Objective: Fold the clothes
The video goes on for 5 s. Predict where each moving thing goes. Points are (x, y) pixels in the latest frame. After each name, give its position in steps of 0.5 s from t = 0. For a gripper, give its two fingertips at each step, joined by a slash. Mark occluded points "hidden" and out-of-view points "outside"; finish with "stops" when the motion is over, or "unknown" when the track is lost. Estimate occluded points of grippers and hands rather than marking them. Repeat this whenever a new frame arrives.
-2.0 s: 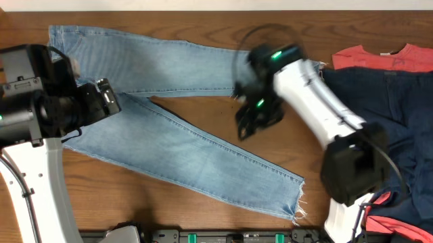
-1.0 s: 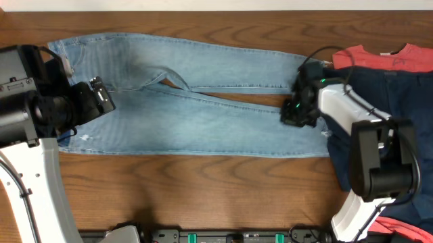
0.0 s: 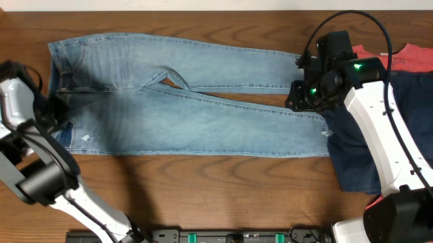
light blue jeans: (178, 98) (169, 108) (153, 125) (153, 125) (153, 125) (153, 125) (152, 126) (152, 126) (160, 130) (173, 136) (198, 136)
robot's left gripper: (63, 128)/(64, 127) (44, 158)/(44, 158) (29, 185)/(29, 184) (2, 150)/(8, 137) (2, 179)/(7, 161) (18, 202)/(21, 185) (20, 195)/(21, 193) (20, 195)/(20, 194) (18, 195)/(18, 194) outside outside
robot's right gripper: (286, 103)/(295, 104) (285, 98)/(293, 98) (285, 125)/(298, 128) (294, 138)/(299, 140) (283, 129)/(295, 134) (285, 138)/(301, 144) (290, 151)/(306, 158) (295, 157)/(307, 164) (304, 163)/(304, 163) (330, 135)/(330, 135) (355, 99)/(356, 99)

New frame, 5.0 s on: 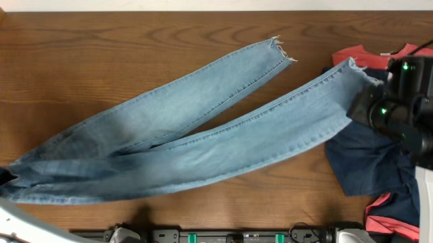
light blue jeans: (198, 136) (162, 128) (147, 124) (146, 123) (148, 123) (149, 122) (155, 122) (166, 122) (169, 121) (163, 118) (165, 117)
robot's left gripper: outside outside outside outside outside outside (9, 195)/(9, 194) (21, 219)/(21, 218) (23, 220)/(23, 219) (26, 203)/(26, 202) (19, 190)/(19, 189)
robot's right gripper: (355, 99)/(356, 99) (313, 49)/(313, 49) (289, 48)/(289, 48) (289, 64)/(289, 64) (304, 64)/(304, 64) (300, 51)/(300, 51) (298, 53)/(298, 53) (315, 44)/(315, 44) (316, 41)/(316, 41) (315, 25)/(315, 25) (314, 29)/(314, 29)

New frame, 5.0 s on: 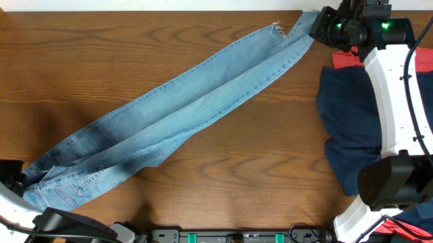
light blue jeans: (165, 117) (170, 117) (180, 115) (180, 115) (180, 112) (179, 109) (179, 106) (177, 106) (184, 105) (187, 109) (189, 114)
robot's left gripper: (19, 190)/(19, 189) (34, 205)/(34, 204) (52, 216)/(52, 215) (43, 209)/(44, 208) (47, 185)/(48, 185) (46, 150)/(46, 149) (48, 120)/(49, 119) (45, 145)/(45, 144) (56, 162)/(57, 161) (58, 167)/(59, 166) (64, 176)/(65, 175)
robot's right gripper: (314, 29)/(314, 29) (317, 29)/(317, 29) (324, 24)/(324, 24) (326, 22)/(326, 22) (308, 31)/(309, 31) (279, 37)/(279, 37) (292, 29)/(292, 29) (336, 32)/(336, 32) (338, 32)/(338, 32) (338, 30)/(338, 30) (342, 37)/(342, 37)

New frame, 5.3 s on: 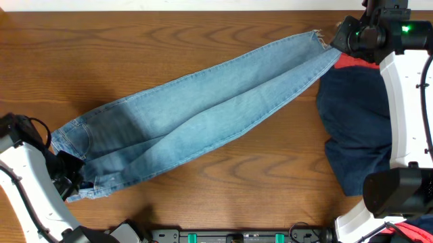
light blue jeans: (191, 117) (185, 115) (179, 112) (175, 111) (176, 110) stops
robot's left gripper: (80, 188)/(81, 187) (65, 172)/(66, 171) (62, 165)/(62, 164) (53, 146)/(53, 145) (52, 155)/(61, 141) (55, 163)/(67, 146) (54, 159)/(71, 132) (58, 149)/(76, 119) (61, 152)/(80, 123) (60, 152)/(80, 122) (63, 149)/(79, 126)
robot's right gripper: (342, 40)/(342, 40) (341, 26)/(341, 26) (329, 43)/(329, 43) (305, 30)/(313, 38) (290, 50)/(314, 62) (297, 57)/(319, 65) (304, 47)/(319, 51) (299, 49)/(312, 54) (299, 47)/(299, 47) (311, 45)/(311, 45) (304, 48)/(322, 54)

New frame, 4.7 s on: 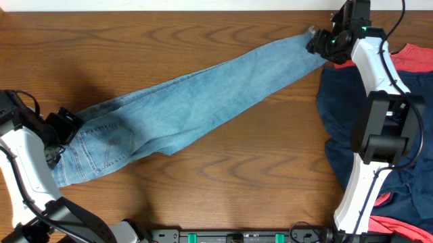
light blue jeans: (180, 107) (177, 108) (173, 110) (170, 111) (170, 111) (170, 111) (176, 113) (191, 115) stops
robot's left gripper: (60, 151)/(80, 122) (71, 143)/(77, 136) (78, 164)/(80, 160) (45, 161)/(48, 153) (52, 175)/(59, 157) (52, 177)/(59, 161) (58, 170)/(61, 163) (56, 167)/(58, 162) (61, 149)/(63, 144) (86, 114)/(89, 112) (111, 122)/(113, 121)
robot's right gripper: (306, 46)/(326, 54) (302, 51)/(316, 56) (299, 59)/(312, 64) (284, 76)/(301, 80) (223, 124)/(238, 121) (166, 161)/(188, 154) (153, 153)/(164, 152) (187, 166)/(188, 166) (190, 152)/(194, 151) (186, 141)/(186, 141) (191, 165)/(191, 165)

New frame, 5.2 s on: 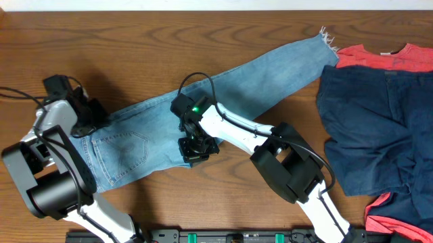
light blue jeans: (193, 115) (193, 115) (192, 117) (191, 119) (188, 121) (172, 126) (164, 129) stops
robot's left gripper: (102, 119)/(104, 117) (107, 103)/(110, 100) (158, 138)/(162, 137) (125, 133)/(127, 131) (146, 161)/(150, 159) (100, 170)/(102, 166) (94, 145)/(97, 138) (134, 143)/(138, 140) (113, 164)/(117, 160) (95, 170)/(99, 165) (111, 140)/(115, 136)
robot's right gripper: (192, 165)/(192, 165) (196, 143)/(196, 143) (208, 131)/(208, 131) (212, 140)/(212, 140) (212, 140)/(212, 140) (213, 140)/(213, 140) (226, 107)/(228, 107) (227, 97)/(227, 97) (221, 116)/(221, 116) (287, 87)/(287, 87) (319, 70)/(326, 76)

